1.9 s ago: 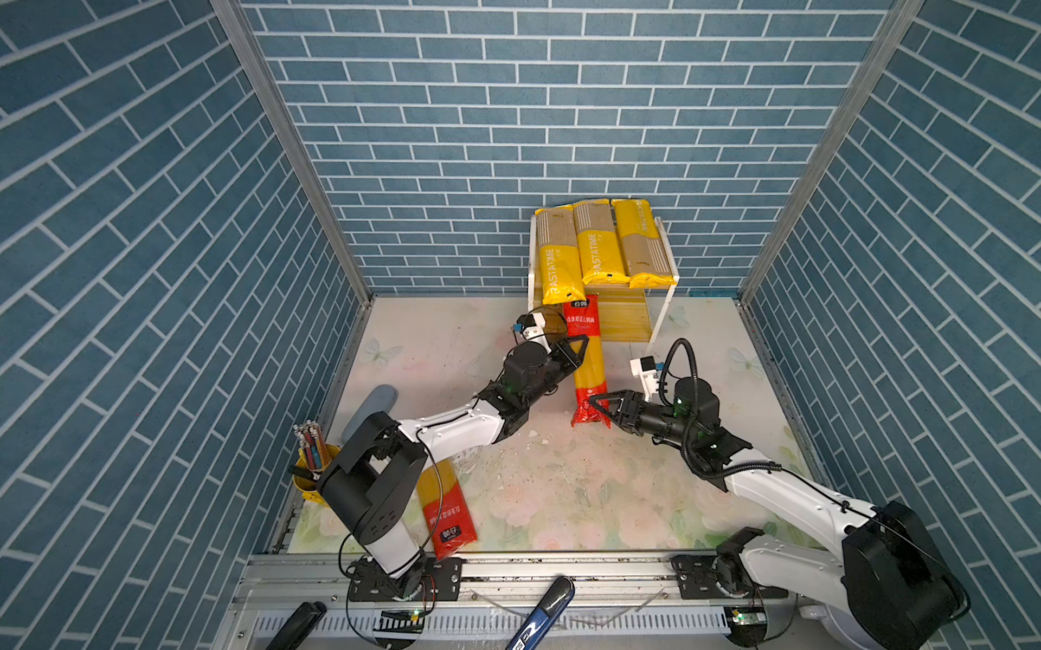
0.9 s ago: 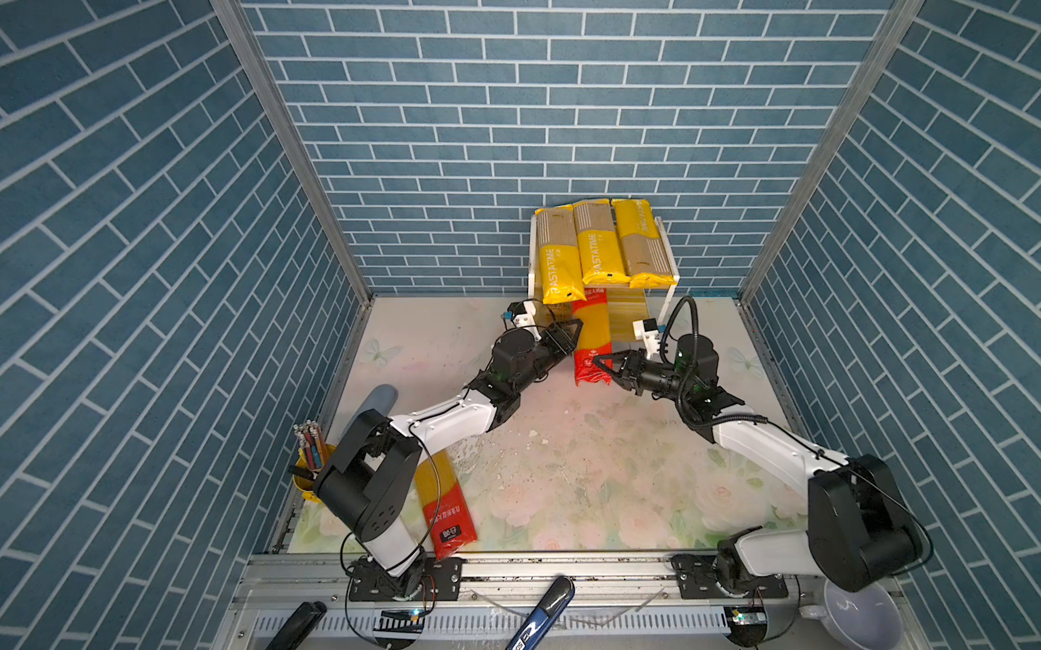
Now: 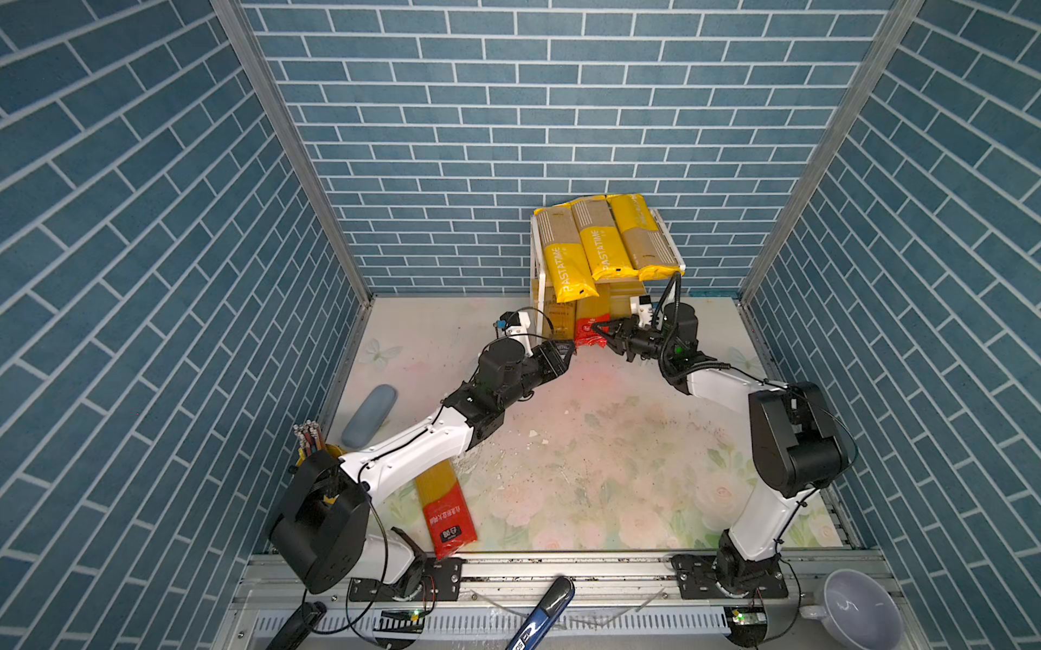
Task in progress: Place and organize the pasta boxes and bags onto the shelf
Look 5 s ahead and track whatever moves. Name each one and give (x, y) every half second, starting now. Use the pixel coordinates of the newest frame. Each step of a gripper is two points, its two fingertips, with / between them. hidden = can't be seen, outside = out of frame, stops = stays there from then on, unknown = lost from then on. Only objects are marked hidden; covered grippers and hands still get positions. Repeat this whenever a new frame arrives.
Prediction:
red and yellow spaghetti bag: (439, 487) (439, 487) (439, 487) (439, 487) (439, 487) (439, 487) (439, 487) (439, 487) (439, 487) (452, 473) (478, 445)
robot's left gripper: (559, 350)/(573, 342) (549, 355)/(565, 349) (537, 365)/(555, 359) (527, 370)/(545, 365) (482, 399)/(504, 391) (439, 443)/(469, 429) (417, 470)/(450, 449) (418, 475)/(449, 451) (410, 493)/(440, 464) (441, 483)/(462, 459) (472, 464)/(491, 445)
robot's right gripper: (593, 326)/(594, 329) (589, 325)/(590, 328) (589, 332)/(591, 335) (589, 332)/(593, 340) (603, 356)/(609, 364) (582, 386)/(590, 392) (576, 380)/(585, 384) (590, 362)/(600, 365) (554, 400)/(564, 402) (513, 433)/(522, 435) (515, 444)/(526, 446)

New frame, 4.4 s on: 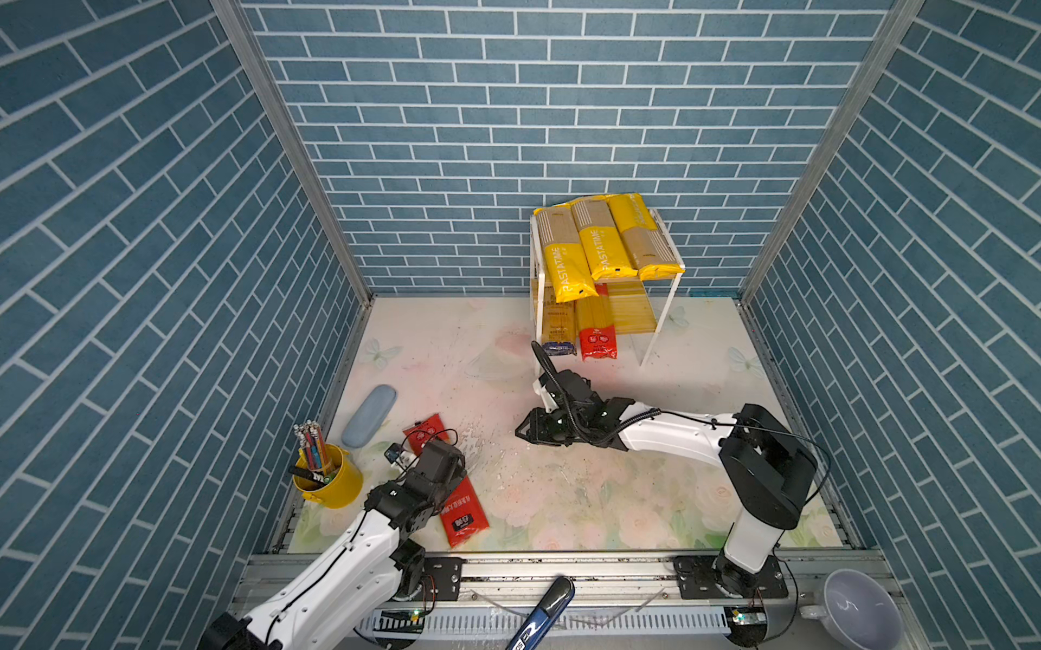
red and yellow spaghetti bag: (446, 479) (478, 445) (478, 445) (478, 447) (479, 445) (485, 440) (502, 433) (527, 421) (549, 407) (590, 372) (615, 344)
robot's left gripper: (432, 493)/(455, 466) (473, 464)/(493, 445) (470, 469)/(485, 455) (475, 466)/(486, 455) (477, 464)/(485, 455) (478, 459)/(487, 450) (465, 453)/(476, 441) (457, 436)/(471, 424) (471, 426)/(485, 415) (486, 418)/(500, 408) (499, 421)/(514, 411)
robot's right gripper: (517, 432)/(527, 434) (513, 442)/(525, 445) (512, 450)/(521, 453) (511, 450)/(522, 455) (501, 455)/(510, 459) (502, 455)/(506, 456) (512, 443)/(512, 444) (537, 429)/(537, 429) (563, 411)/(564, 411) (605, 387)/(606, 387) (629, 351)/(629, 352)

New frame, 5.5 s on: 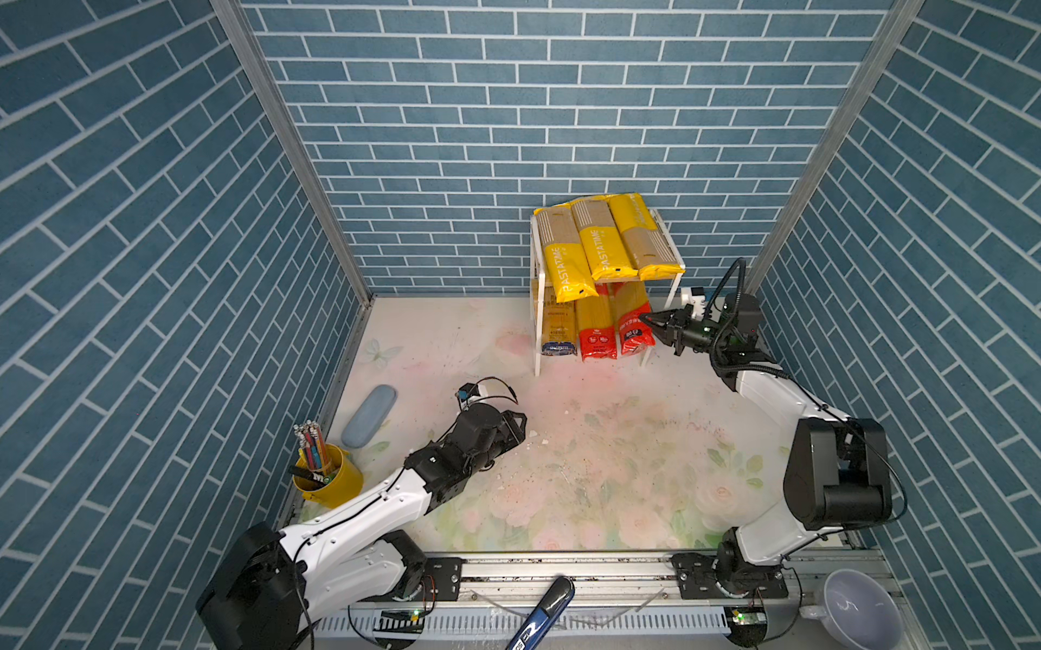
robot's right gripper: (639, 316)/(639, 317) (643, 330)/(643, 330) (641, 328)/(642, 328) (640, 327)/(641, 327) (642, 326)/(643, 326) (641, 325)/(642, 326) (636, 328)/(639, 328) (632, 334)/(649, 339) (631, 357)/(655, 368) (628, 358)/(642, 376) (622, 344)/(628, 357)

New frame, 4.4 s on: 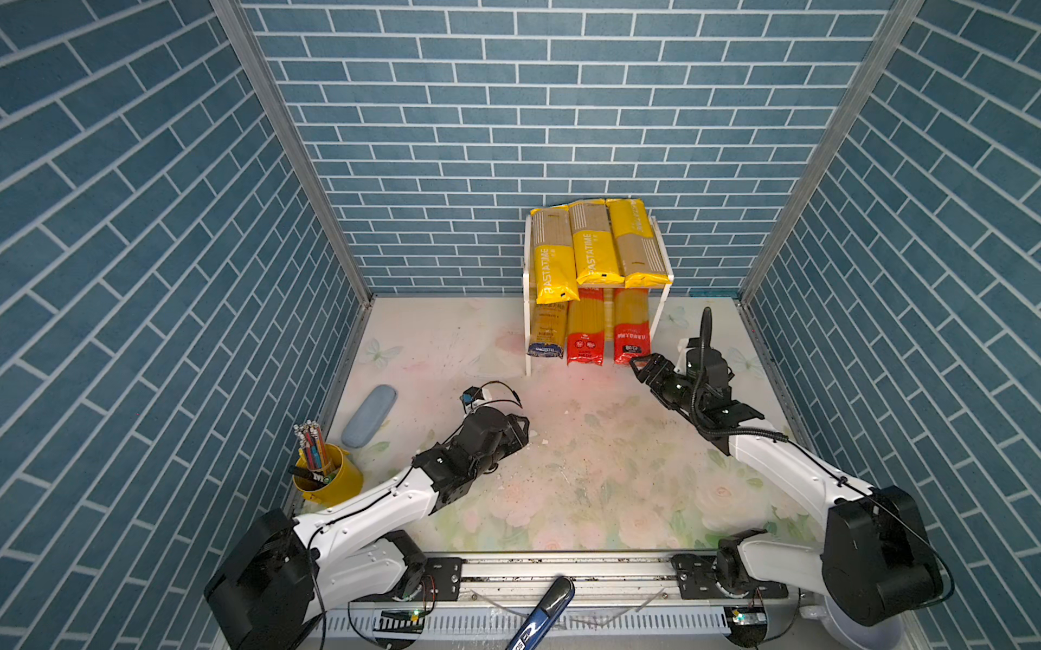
robot's left gripper: (513, 429)/(528, 421) (512, 430)/(528, 422) (511, 430)/(526, 422) (510, 430)/(525, 422) (510, 432)/(525, 424) (502, 422)/(525, 415) (454, 396)/(492, 399) (394, 399)/(435, 394) (396, 397)/(438, 392) (401, 380)/(442, 377) (396, 383)/(437, 380)
robot's right gripper: (631, 361)/(647, 378) (622, 344)/(630, 358) (620, 348)/(622, 353) (621, 351)/(622, 355) (618, 343)/(619, 347) (621, 357)/(625, 366) (676, 379)/(696, 386) (731, 386)/(757, 396) (729, 390)/(754, 399) (715, 383)/(740, 389) (704, 386)/(745, 396)

